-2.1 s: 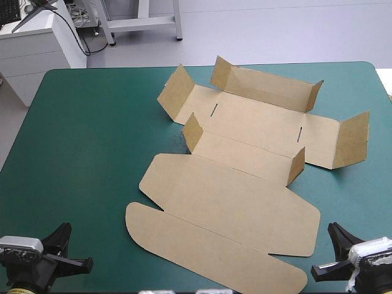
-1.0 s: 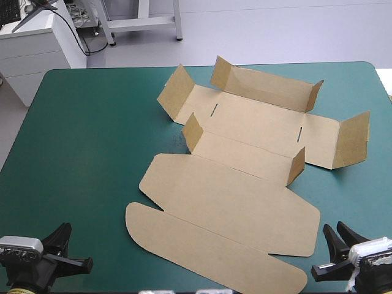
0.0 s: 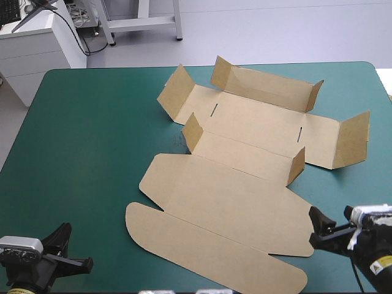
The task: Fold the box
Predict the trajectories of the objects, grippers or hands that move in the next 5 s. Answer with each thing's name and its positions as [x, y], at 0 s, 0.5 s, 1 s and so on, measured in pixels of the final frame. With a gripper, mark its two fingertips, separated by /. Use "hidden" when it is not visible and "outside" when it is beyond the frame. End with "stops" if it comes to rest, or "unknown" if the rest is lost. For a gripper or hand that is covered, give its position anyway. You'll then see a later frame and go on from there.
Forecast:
brown cardboard box: [243, 173] [243, 173] [243, 173] [244, 173] [231, 170] [209, 175] [195, 188] [198, 192] [202, 195] stops
right gripper: [312, 208]/[349, 207] [306, 153]/[338, 151] [289, 163]/[320, 167] [293, 170]/[302, 172] [283, 158]/[287, 158] [253, 143]/[256, 142] [222, 135]/[224, 133] [216, 134]/[216, 131] [211, 139]/[210, 135] [208, 142]/[207, 124] [217, 125]/[227, 113]

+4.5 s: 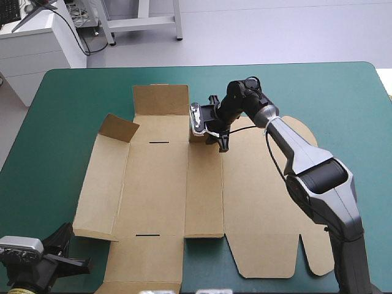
brown cardboard box: [203, 194] [203, 194] [203, 194] [203, 194] [203, 194] [203, 194] [203, 194] [203, 194] [205, 193] [203, 185] [202, 179]
left gripper: [66, 224]/[70, 224] [62, 224]/[73, 224] [59, 224]/[77, 224] [45, 218]/[81, 219] [34, 186]/[80, 184] [62, 163]/[95, 164] [71, 199]/[100, 185] [102, 208]/[117, 201] [113, 207]/[117, 205] [104, 195]/[108, 193] [105, 157]/[109, 158]
right gripper: [208, 142]/[206, 124] [217, 126]/[226, 113] [227, 109]/[246, 101] [238, 119]/[264, 110] [270, 153]/[302, 144] [298, 197]/[336, 186] [314, 229]/[351, 219] [315, 231]/[354, 223] stops

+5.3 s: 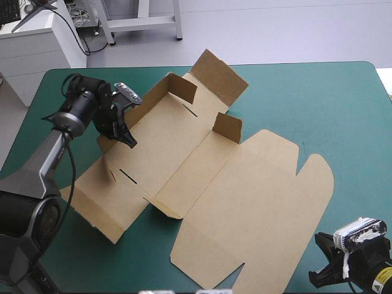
brown cardboard box: [205, 180] [219, 191] [225, 195] [213, 200] [206, 205] [207, 206] [208, 206] [208, 206] [205, 206] stops
left gripper: [110, 135]/[114, 137] [149, 126]/[151, 129] [163, 120]/[163, 124] [159, 124]/[159, 127] [158, 128]/[158, 132] [161, 132]/[161, 136] [162, 132]/[162, 136] [161, 132]/[161, 136] [158, 131]/[158, 135] stops
right gripper: [317, 235]/[354, 225] [317, 235]/[354, 225] [317, 235]/[354, 225] [317, 235]/[354, 225] [315, 236]/[342, 228] [307, 240]/[315, 237] [302, 216]/[306, 216] [308, 150]/[312, 149] [292, 105]/[295, 104] [287, 107]/[290, 107] [284, 122]/[288, 123]

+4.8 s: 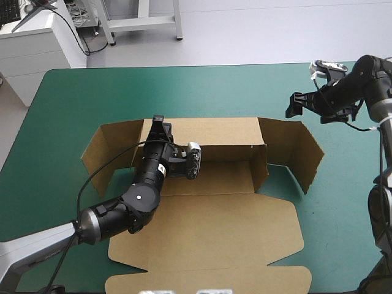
brown cardboard box: [203, 205] [201, 206] [198, 207] [196, 207] [196, 207] [195, 207] [195, 207] [190, 208] [190, 208] [206, 202] [220, 193]
left gripper: [157, 130]/[157, 134] [158, 131]/[158, 134] [158, 131]/[158, 135] [158, 131]/[158, 135] [158, 131]/[158, 135] [158, 131]/[158, 135] [158, 131]/[158, 135] [156, 130]/[156, 134] [164, 120]/[161, 142] [168, 122]/[165, 156] [169, 132]/[167, 166]
right gripper: [286, 115]/[290, 116] [281, 133]/[284, 134] [275, 151]/[278, 153] [269, 166]/[271, 168] [256, 169]/[259, 169] [244, 172]/[247, 171] [237, 167]/[253, 163] [244, 160]/[257, 157] [250, 156]/[256, 155] [256, 145]/[261, 143] [264, 132]/[269, 130]

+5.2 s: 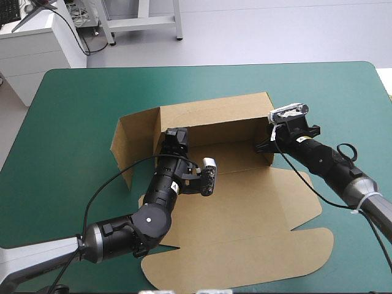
brown cardboard box: [222, 190] [222, 190] [221, 190] [220, 190] [221, 190] [221, 193] [223, 199] [222, 198] stops
left gripper: [171, 135]/[168, 168] [167, 133]/[167, 170] [115, 100]/[120, 121] [68, 117]/[71, 130] [60, 124]/[63, 137] stops
right gripper: [267, 128]/[272, 126] [266, 127]/[271, 126] [266, 128]/[271, 126] [265, 128]/[270, 126] [269, 121]/[273, 120] [272, 115]/[277, 114] [269, 126]/[273, 126] [260, 126]/[277, 125] [254, 122]/[284, 120] [263, 113]/[292, 112] [268, 121]/[297, 119]

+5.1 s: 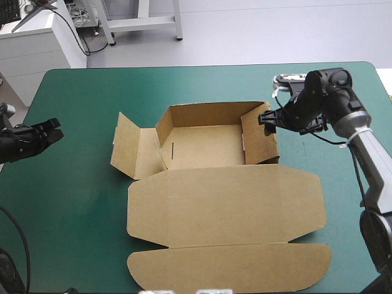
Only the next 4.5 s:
brown cardboard box: [222, 195] [222, 195] [222, 195] [224, 195] [223, 180] [211, 175] [200, 171] [214, 169] [226, 168] [226, 171]
left gripper: [59, 122]/[62, 134] [59, 121]/[63, 134] [59, 121]/[63, 134] [60, 121]/[64, 133] [60, 120]/[64, 133] [72, 127]/[75, 137] [85, 132]/[86, 140] [112, 126]/[113, 132] [137, 122]/[138, 127] [150, 129]/[150, 134]
right gripper: [266, 134]/[296, 132] [256, 141]/[287, 142] [262, 145]/[278, 143] [268, 142]/[274, 140] [280, 122]/[286, 120] [279, 116]/[284, 114] [277, 110]/[283, 109] stops

